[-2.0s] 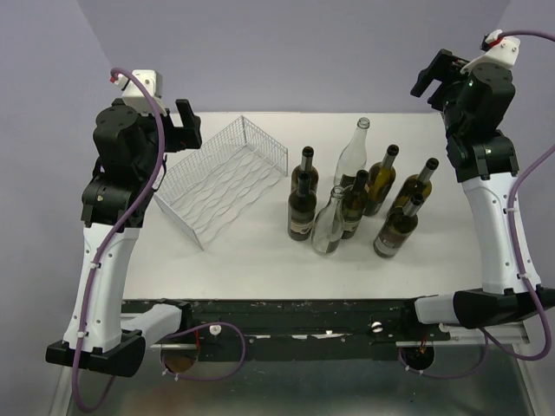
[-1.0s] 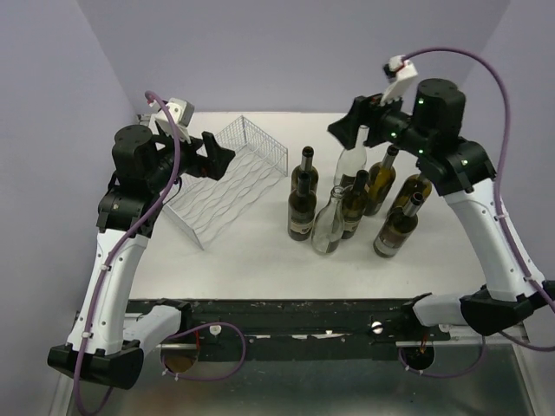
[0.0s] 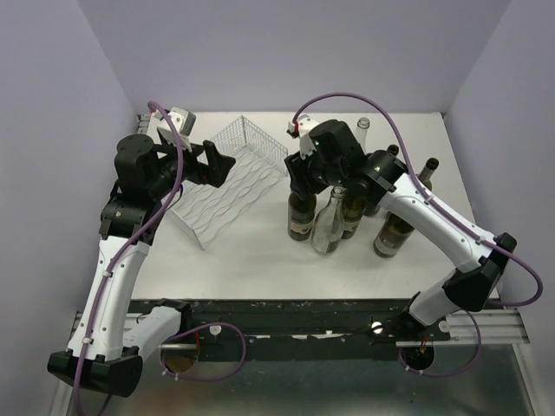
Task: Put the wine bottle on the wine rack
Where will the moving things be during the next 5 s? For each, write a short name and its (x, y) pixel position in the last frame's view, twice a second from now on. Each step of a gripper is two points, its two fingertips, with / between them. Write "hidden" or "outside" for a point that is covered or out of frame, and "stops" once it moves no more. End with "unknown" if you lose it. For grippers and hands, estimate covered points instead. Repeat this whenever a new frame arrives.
dark wine bottle with cream label: (302, 211) (288, 206) (272, 200) (254, 206) (251, 209) (244, 186) (237, 171) (242, 175) (242, 172) (242, 172) (243, 181)
robot's left gripper: (204, 146)/(233, 157) (205, 154)/(233, 165) (230, 183)/(252, 199) (249, 190)/(265, 213) (256, 199)/(267, 222) (238, 168)/(251, 197) (236, 152)/(240, 181) (250, 155)/(247, 181) (251, 153)/(248, 179) (250, 153)/(248, 179) (233, 153)/(239, 181)
robot's right gripper: (292, 186)/(307, 176) (296, 187)/(305, 182) (279, 171)/(288, 165) (266, 173)/(274, 168) (266, 176)/(273, 171) (273, 169)/(292, 156) (276, 180)/(297, 166) (278, 204)/(294, 190) (274, 211)/(288, 198) (275, 210)/(281, 203) (272, 205)/(279, 199)

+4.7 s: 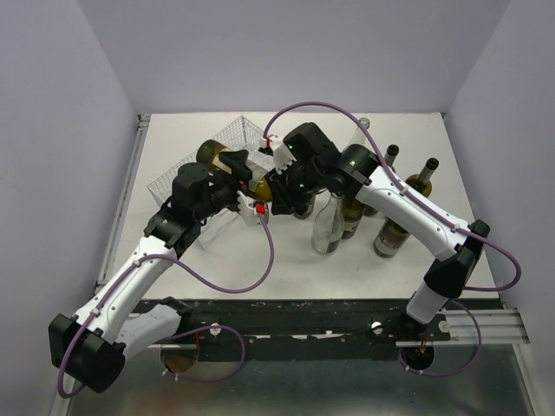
dark wine bottle with cream label: (242, 172) (244, 186) (244, 213) (244, 243) (246, 244) (238, 240) (225, 237) (213, 226) (201, 216) (195, 212) (194, 216)
robot's left gripper: (248, 152)/(248, 181) (220, 161)/(232, 189) (187, 165)/(221, 183) (174, 190)/(209, 191) (165, 213)/(196, 200) (175, 223)/(190, 214) (182, 219)/(184, 217) stops
robot's right gripper: (274, 210)/(280, 204) (273, 207)/(281, 201) (270, 253)/(276, 246) (284, 276)/(291, 269) (274, 271)/(281, 264) (269, 270)/(276, 263) (255, 267)/(261, 261) (235, 260)/(242, 254) (216, 249)/(223, 244) (213, 246)/(220, 241) (206, 244)/(221, 234)

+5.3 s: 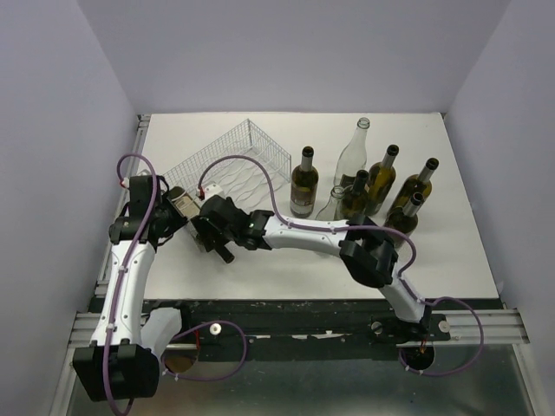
clear glass bottle: (329, 224) (329, 224) (329, 224) (329, 224) (327, 222) (312, 223) (280, 233) (260, 241) (255, 237) (248, 229) (244, 218)
robot's left gripper: (180, 222)/(185, 218) (159, 204)/(186, 190) (185, 196)/(212, 194) (202, 199)/(226, 200) (216, 201)/(239, 208) (244, 211)/(263, 226) (260, 211)/(278, 234) (269, 219)/(283, 243) (269, 218)/(282, 242) (262, 207)/(274, 235) (261, 198)/(267, 228)
robot's right gripper: (204, 238)/(225, 225) (218, 209)/(244, 196) (289, 168)/(323, 164) (328, 195)/(354, 195) (330, 190)/(342, 189) (316, 185)/(328, 184) (286, 194)/(297, 193) (270, 198)/(279, 197) (270, 201)/(280, 198) (271, 205)/(282, 202) (270, 211)/(287, 205)

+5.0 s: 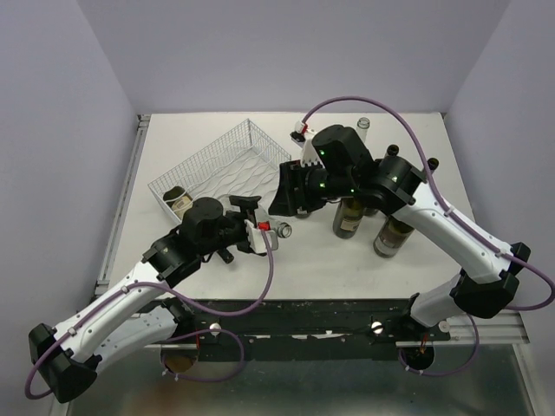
clear glass bottle: (244, 218) (248, 213) (244, 213) (239, 215) (240, 215) (252, 219) (265, 224) (272, 232) (263, 231) (255, 231) (248, 231)
robot's left gripper: (261, 198)/(266, 228) (265, 199)/(266, 227) (264, 200)/(264, 228) (261, 202)/(260, 229) (260, 202)/(260, 230) (254, 197)/(260, 227) (232, 194)/(248, 223) (192, 181)/(227, 197) (185, 188)/(221, 196) (173, 208)/(205, 202) (177, 224)/(197, 213)
robot's right gripper: (270, 211)/(287, 206) (268, 233)/(284, 227) (270, 241)/(283, 235) (270, 243)/(279, 238) (271, 244)/(280, 238) (273, 240)/(283, 235) (279, 241)/(289, 236) (291, 255)/(301, 250) (284, 257)/(293, 252) (277, 259)/(286, 255) (271, 262)/(279, 258)

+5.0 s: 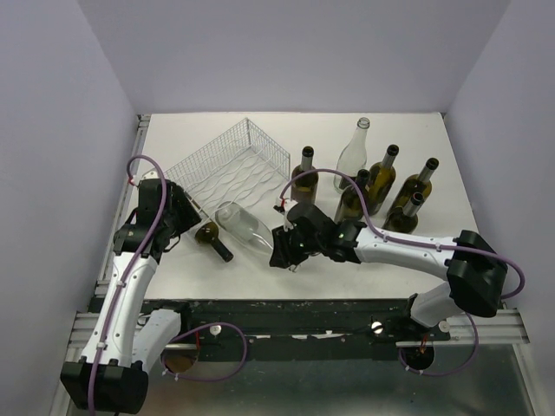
clear glass bottle: (248, 231) (241, 225) (231, 216) (222, 208) (218, 204) stops
robot's left gripper: (178, 224)/(197, 214) (187, 234)/(193, 230) (188, 233)/(193, 230) (188, 233)/(193, 230) (188, 234)/(193, 231) (188, 234)/(193, 231) (184, 229)/(192, 225) (168, 209)/(186, 201) (168, 210)/(187, 202) (170, 212)/(189, 204) (176, 212)/(196, 204)
robot's right gripper: (271, 262)/(279, 258) (262, 259)/(271, 254) (249, 251)/(257, 246) (240, 243)/(248, 238) (235, 235)/(243, 230) (232, 231)/(241, 226) (220, 221)/(240, 209) (222, 183)/(249, 171) (268, 135)/(302, 132) (290, 154)/(313, 154) (300, 155)/(310, 154)

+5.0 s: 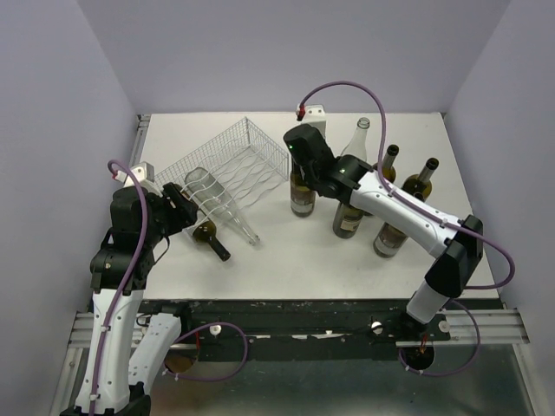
olive wine bottle with grey neck: (304, 185) (285, 195) (264, 219) (258, 228) (253, 224) (243, 216) (237, 214) stops
robot's left gripper: (176, 212)/(197, 204) (212, 203)/(234, 204) (249, 211)/(264, 227) (260, 224)/(267, 247) (261, 225)/(267, 246) (246, 208)/(257, 237) (235, 200)/(243, 231) (231, 191)/(235, 223) (230, 195)/(232, 226) (229, 196)/(231, 227) (228, 188)/(234, 220)
robot's right gripper: (300, 155)/(310, 154) (282, 159)/(292, 156) (265, 177)/(272, 172) (261, 180)/(266, 175) (258, 177)/(262, 171) (260, 180)/(273, 165) (269, 195)/(287, 179) (270, 218)/(285, 205) (260, 235)/(272, 222) (265, 235)/(269, 229) (266, 230)/(272, 224)

